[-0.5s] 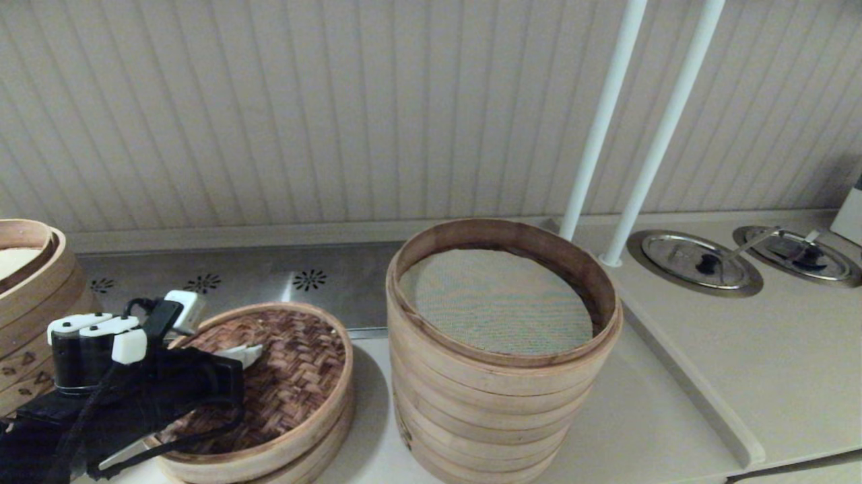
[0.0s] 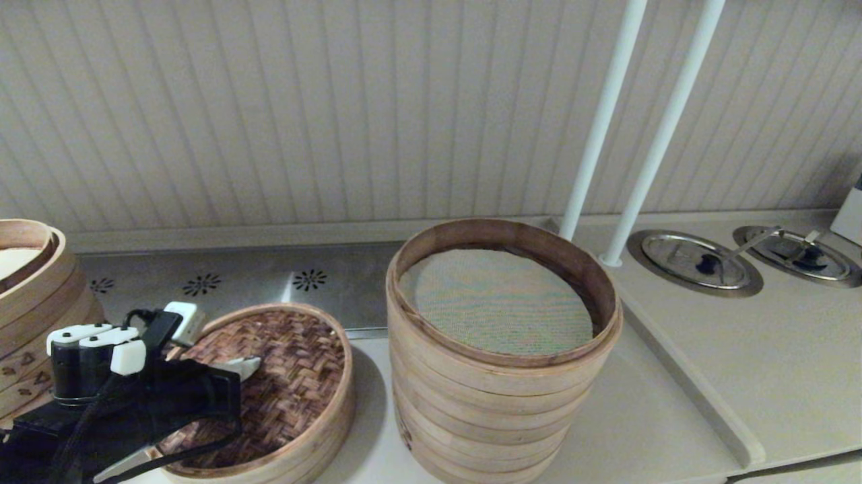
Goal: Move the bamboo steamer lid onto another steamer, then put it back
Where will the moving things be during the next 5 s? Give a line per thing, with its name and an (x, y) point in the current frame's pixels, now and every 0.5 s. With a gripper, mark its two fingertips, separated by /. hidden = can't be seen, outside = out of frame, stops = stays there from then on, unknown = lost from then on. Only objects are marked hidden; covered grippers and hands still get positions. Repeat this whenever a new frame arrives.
robot gripper: (260, 359)/(245, 359) (267, 358)/(242, 355) (274, 357)/(239, 350) (264, 338)/(215, 330) (185, 355)/(140, 347) (68, 423)/(51, 416) outside outside outside outside outside

